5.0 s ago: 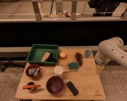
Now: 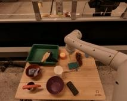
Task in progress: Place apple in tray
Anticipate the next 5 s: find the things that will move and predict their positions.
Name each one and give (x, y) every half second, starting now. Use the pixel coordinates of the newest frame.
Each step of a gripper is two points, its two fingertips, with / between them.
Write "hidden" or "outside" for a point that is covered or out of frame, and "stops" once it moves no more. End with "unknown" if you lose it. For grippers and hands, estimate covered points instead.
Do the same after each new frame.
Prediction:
robot's right gripper: (72, 59)/(66, 48) (71, 58)/(65, 48) (70, 57)/(64, 48) (70, 57)/(63, 48) (69, 57)/(63, 48) (68, 56)/(63, 49) (69, 57)/(63, 48) stops

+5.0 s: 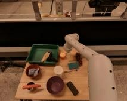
robot's right gripper: (68, 57)/(62, 49) (68, 57)/(62, 49) (67, 56)/(62, 48) (67, 56)/(61, 48) (67, 56)/(61, 48) (67, 56)/(61, 48) (67, 55)/(61, 47) (67, 55)/(61, 47) (67, 55)/(61, 47) (68, 55)/(61, 47) (67, 54)/(62, 48)

